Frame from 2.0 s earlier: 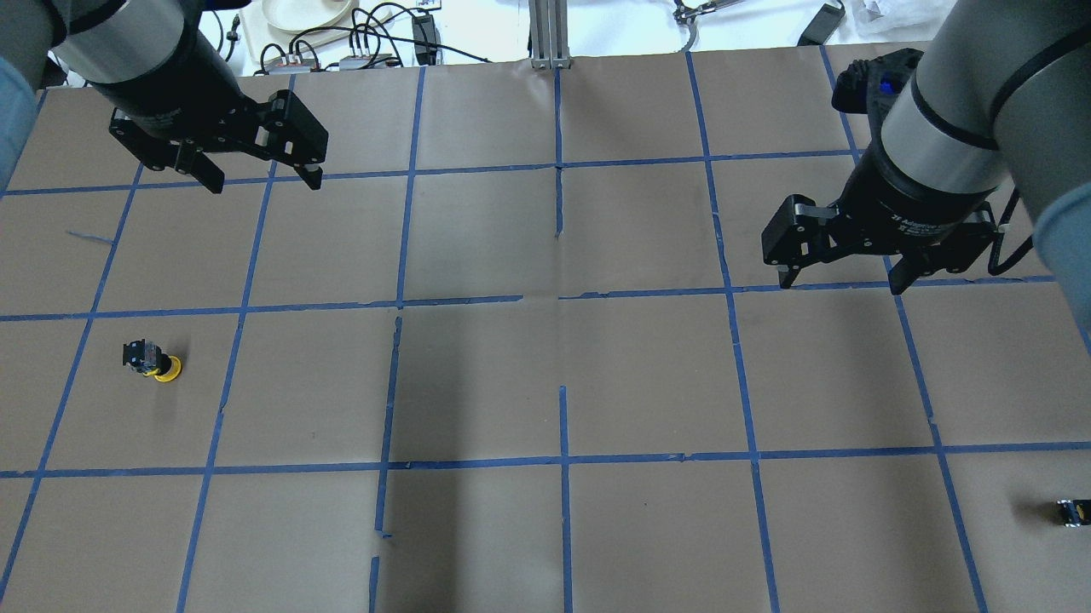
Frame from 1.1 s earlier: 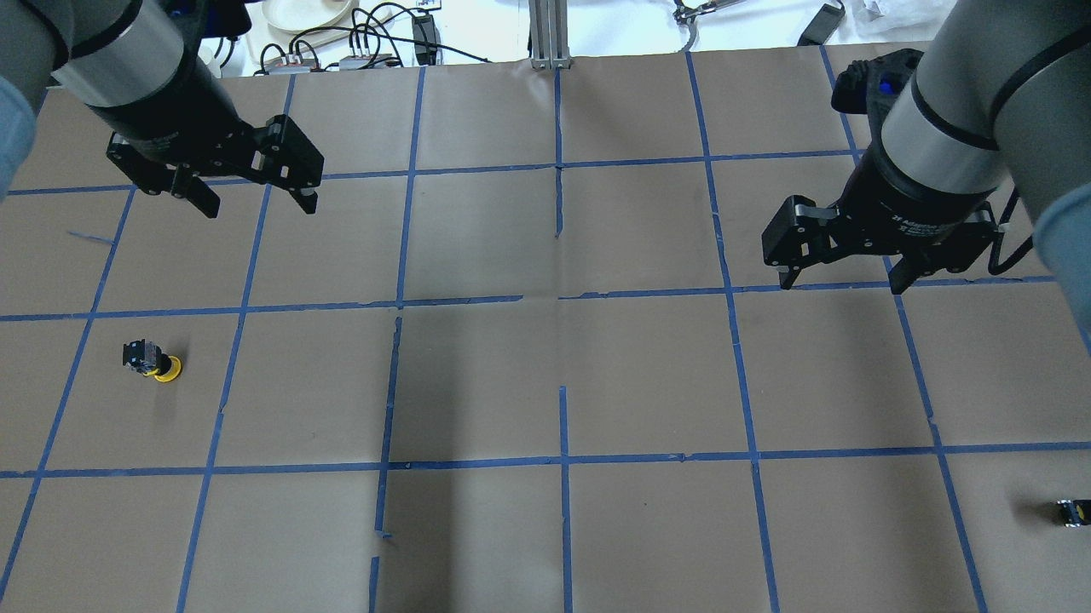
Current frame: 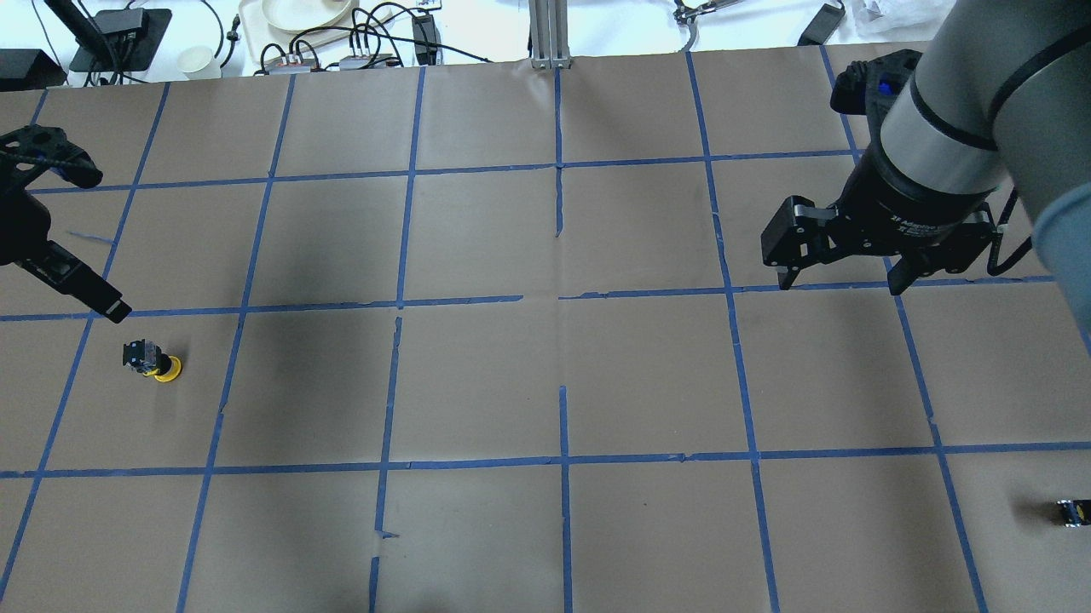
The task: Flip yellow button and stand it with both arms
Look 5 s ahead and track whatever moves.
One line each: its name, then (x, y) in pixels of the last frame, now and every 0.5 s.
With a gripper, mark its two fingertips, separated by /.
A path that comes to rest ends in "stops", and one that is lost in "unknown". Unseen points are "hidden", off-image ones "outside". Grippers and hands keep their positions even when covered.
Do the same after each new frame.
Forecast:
yellow push button: (152, 361) (152, 361) (152, 361) (152, 361) (152, 361) (152, 361) (152, 361) (152, 361) (154, 352) (165, 335) (217, 319)
robot's left gripper: (74, 289)/(117, 328) (85, 314)/(100, 366) (103, 319)/(106, 374) (108, 316)/(110, 370) (119, 325)/(119, 378) (125, 328)/(126, 381) (136, 329)/(137, 380) (143, 335)/(143, 379) (142, 338)/(142, 361) (158, 314)/(160, 336) (237, 308)/(242, 323)
robot's right gripper: (786, 280)/(888, 284) (785, 273)/(886, 278) (782, 284)/(882, 289) (781, 289)/(880, 295) (784, 285)/(886, 291) (778, 309)/(879, 316) (770, 311)/(867, 318) (745, 287)/(838, 304) (717, 273)/(805, 297) (701, 270)/(787, 294) (700, 256)/(784, 284)

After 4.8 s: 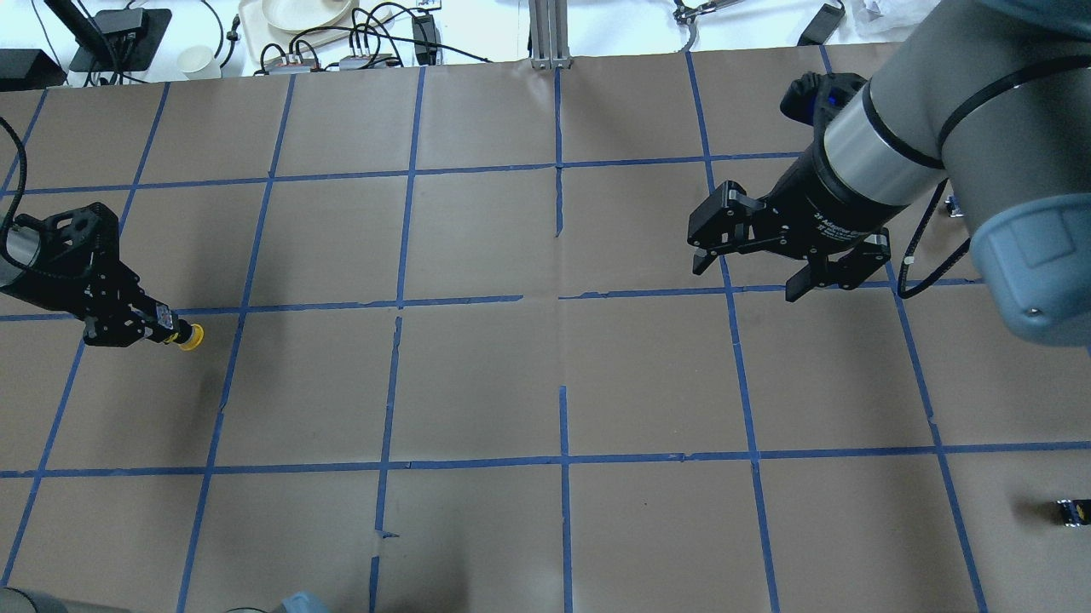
yellow push button: (174, 330) (298, 299) (421, 268) (526, 237) (535, 206) (542, 180) (541, 180) (540, 180) (540, 177) (539, 175) (567, 178)
robot's left gripper: (200, 310)/(204, 329) (305, 301)/(311, 310) (417, 279)/(424, 275) (513, 237)/(519, 222) (528, 195)/(529, 174) (528, 188)/(528, 167) (527, 187)/(528, 167) (527, 188)/(528, 167) (528, 189)/(528, 169) (528, 191)/(528, 170) (519, 204)/(518, 164)
robot's right gripper: (701, 264)/(786, 290) (675, 219)/(750, 267) (643, 173)/(694, 255) (623, 154)/(651, 250) (612, 159)/(631, 255) (594, 126)/(609, 227) (585, 122)/(597, 224) (579, 120)/(589, 220) (571, 136)/(579, 209) (567, 148)/(572, 195) (569, 145)/(574, 191)

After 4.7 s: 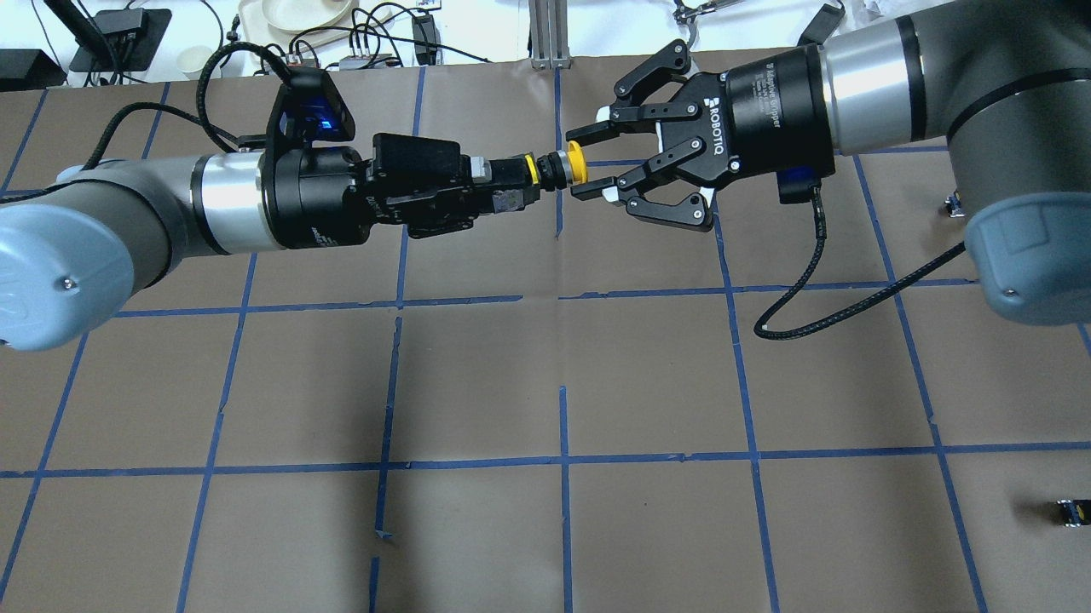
yellow push button: (539, 174) (584, 181) (629, 188) (698, 210) (891, 305) (939, 308) (986, 311) (1034, 315) (1038, 319) (1035, 331) (1026, 337)
robot's left gripper: (528, 192)/(528, 171) (514, 206)/(513, 161) (509, 231)/(515, 191) (480, 263)/(505, 232) (421, 278)/(467, 262) (350, 258)/(412, 261) (326, 249)/(395, 265) stops
robot's right gripper: (567, 148)/(572, 194) (574, 141)/(578, 187) (662, 144)/(669, 186) (764, 199)/(783, 232) (898, 269)/(925, 295) (962, 298)/(995, 316) (1025, 311)/(1058, 313) (1041, 299)/(1066, 289) (1048, 309)/(1065, 294) (1050, 330)/(1061, 310) (1040, 340)/(1047, 318)

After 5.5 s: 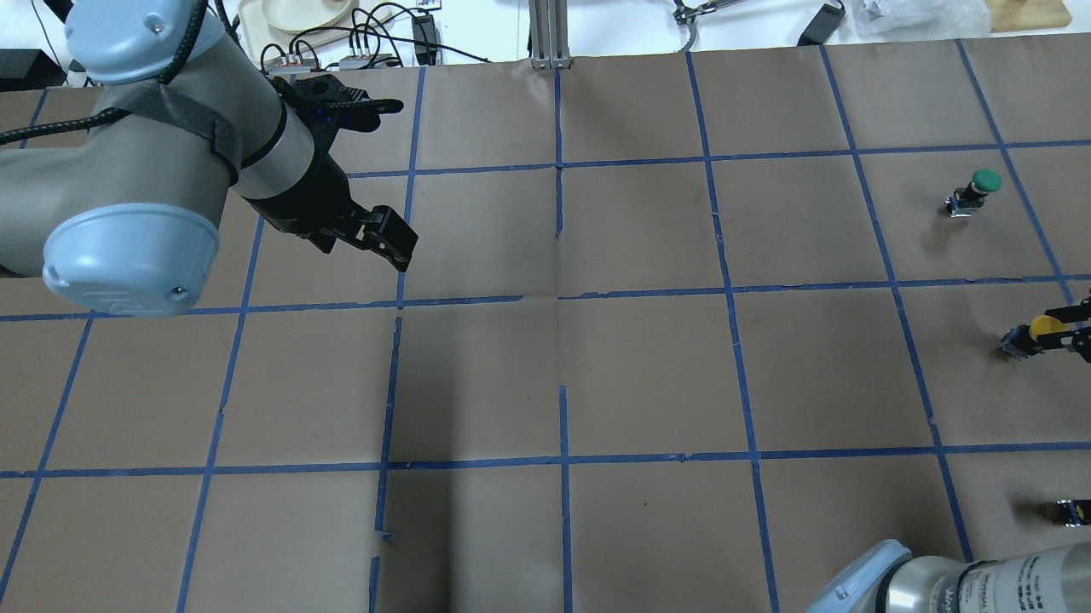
robot's right gripper: (1049, 337)/(1056, 315) (1046, 342)/(1054, 317) (1083, 345)/outside outside (1060, 256)/outside (976, 193)/(1072, 217) (871, 175)/(973, 210) (776, 204)/(875, 230) (761, 225)/(857, 248) (778, 236)/(878, 250) (777, 244)/(877, 256)

